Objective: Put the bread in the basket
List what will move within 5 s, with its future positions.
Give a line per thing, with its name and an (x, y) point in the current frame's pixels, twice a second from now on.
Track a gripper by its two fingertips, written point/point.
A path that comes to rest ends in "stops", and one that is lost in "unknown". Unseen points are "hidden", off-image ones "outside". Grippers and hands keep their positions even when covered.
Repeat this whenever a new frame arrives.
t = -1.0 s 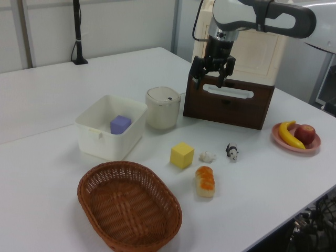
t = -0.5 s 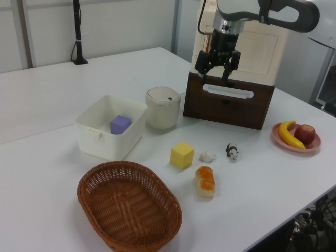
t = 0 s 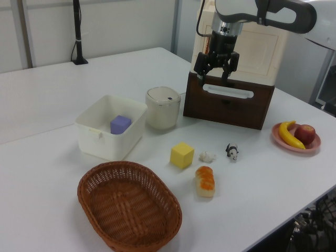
bread roll: (205, 182) (205, 182) (205, 182) (205, 182) (205, 182) (199, 177) (187, 151) (165, 161) (141, 194) (123, 212) (118, 217)
gripper: (222, 83)/(201, 85) (219, 89)/(198, 92) (219, 128)/(197, 130) (216, 161)/(190, 161) (213, 182)/(187, 186) (204, 181)/(194, 182) (187, 153)/(184, 153) (164, 151)/(160, 151) (141, 175)/(130, 179) (159, 149)/(131, 156) (210, 106)/(190, 116)

